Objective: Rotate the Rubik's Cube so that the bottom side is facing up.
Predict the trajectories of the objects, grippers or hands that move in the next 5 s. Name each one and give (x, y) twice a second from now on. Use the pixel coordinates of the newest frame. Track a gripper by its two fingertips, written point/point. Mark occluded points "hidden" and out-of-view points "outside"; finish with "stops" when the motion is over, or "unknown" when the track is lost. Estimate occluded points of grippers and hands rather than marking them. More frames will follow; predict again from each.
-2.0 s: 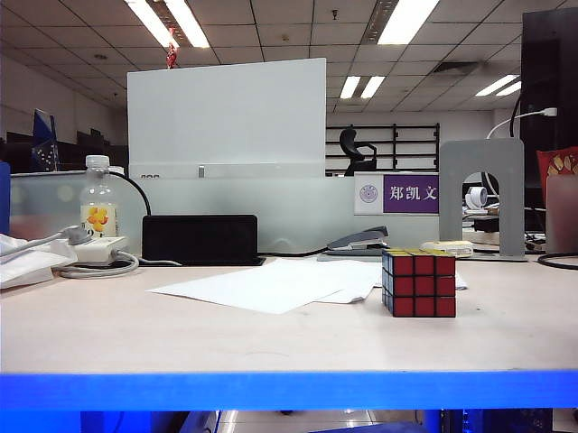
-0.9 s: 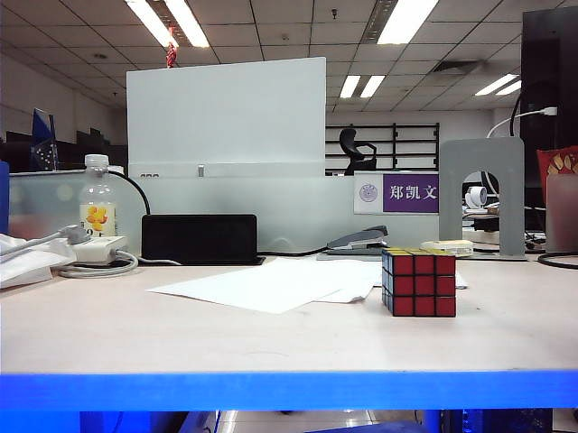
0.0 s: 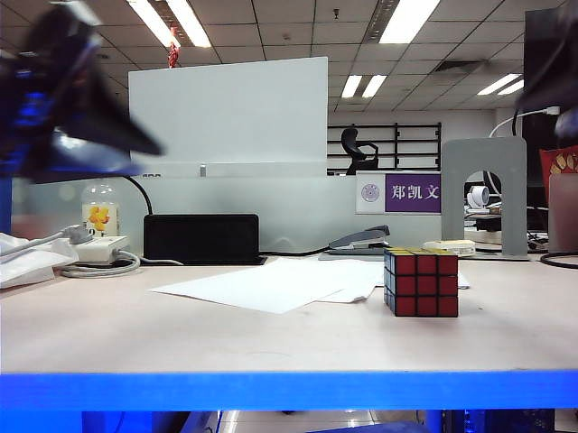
Rubik's Cube: (419, 282) (419, 282) (419, 282) (419, 282) (419, 282) (419, 282) (429, 283) (432, 283) (435, 283) (433, 283) (424, 283)
robot's left gripper: (142, 166)/(161, 149) (236, 146)/(271, 102) (281, 188)/(318, 143) (263, 210)/(308, 176) (234, 181)/(278, 147) (232, 184)/(277, 150) (231, 187)/(276, 155) stops
robot's right gripper: (521, 102)/(564, 121) (521, 106)/(576, 131) (491, 158)/(546, 184) (408, 179)/(477, 199) (395, 233)/(466, 250) (362, 235)/(433, 250) (379, 247)/(453, 251) (418, 255)/(491, 249) (406, 255)/(474, 258) (400, 273)/(464, 280) (383, 270)/(440, 280)

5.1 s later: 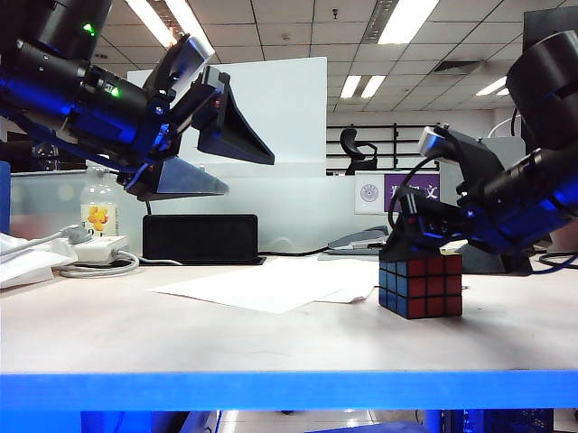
Rubik's Cube: (420, 283) (418, 283) (410, 279) (398, 267) (376, 233) (369, 200) (368, 179) (367, 164) (368, 134) (370, 107) (366, 90)
robot's left gripper: (229, 188)/(273, 159) (246, 209)/(288, 171) (253, 213)/(295, 174) (252, 213)/(295, 175) (252, 213)/(295, 175) (252, 213)/(295, 174) (252, 214)/(295, 174) (250, 220)/(294, 178) (247, 228)/(292, 186) (245, 234)/(290, 191) (276, 142)/(313, 84)
robot's right gripper: (379, 259)/(434, 270) (374, 256)/(434, 270) (375, 281)/(415, 291) (364, 267)/(402, 282) (343, 221)/(375, 251) (340, 178)/(364, 220) (346, 149)/(358, 199) (351, 142)/(352, 194) (361, 105)/(345, 152) (374, 83)/(352, 126) (351, 69)/(328, 114)

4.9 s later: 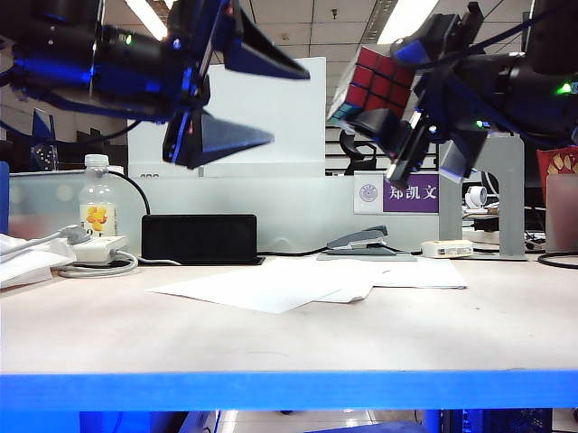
Rubik's Cube: (371, 91) (352, 86) (341, 84) (336, 84) (334, 84) (334, 84) (324, 94) (311, 137) (258, 131) (229, 136) (268, 170)
robot's left gripper: (274, 141)/(308, 81) (288, 135)/(332, 102) (305, 101)/(345, 59) (318, 118)/(358, 83) (330, 106)/(354, 84) (330, 106)/(354, 84) (325, 112)/(350, 92) (313, 154)/(338, 135) (258, 155)/(281, 135) (221, 149)/(259, 128) (253, 191)/(298, 166)
robot's right gripper: (370, 74)/(347, 118) (343, 65)/(320, 111) (334, 62)/(312, 109) (328, 62)/(306, 110) (325, 62)/(303, 109) (324, 61)/(303, 109) (329, 51)/(304, 115) (400, 66)/(384, 132) (400, 65)/(384, 133) (398, 65)/(383, 133) (395, 59)/(380, 128)

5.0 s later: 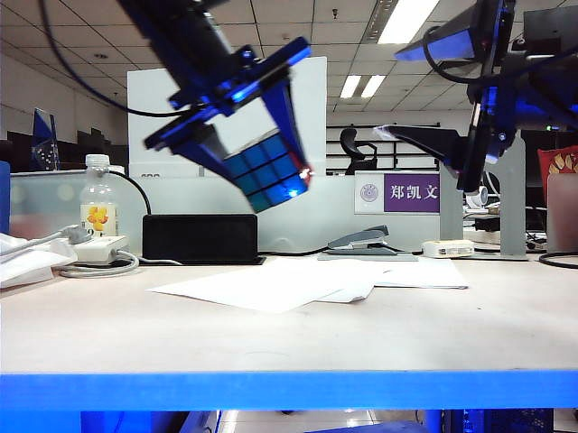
Rubik's Cube: (268, 170) (297, 208) (345, 221) (341, 253) (324, 279) (315, 280) (322, 281) stops
robot's left gripper: (255, 191)/(299, 166) (280, 226)/(328, 210) (334, 238)/(380, 220) (326, 269)/(375, 258) (298, 295)/(347, 290) (287, 309)/(363, 300) (298, 310)/(373, 298) (303, 215)/(371, 197) (268, 31)/(332, 5) outside outside
robot's right gripper: (395, 59)/(380, 128) (455, 42)/(440, 111) (465, 13)/(449, 86) (465, 11)/(449, 84) (466, 8)/(450, 81) (465, 8)/(449, 82) (465, 8)/(449, 82) (465, 7)/(449, 82) outside/(492, 49) outside outside

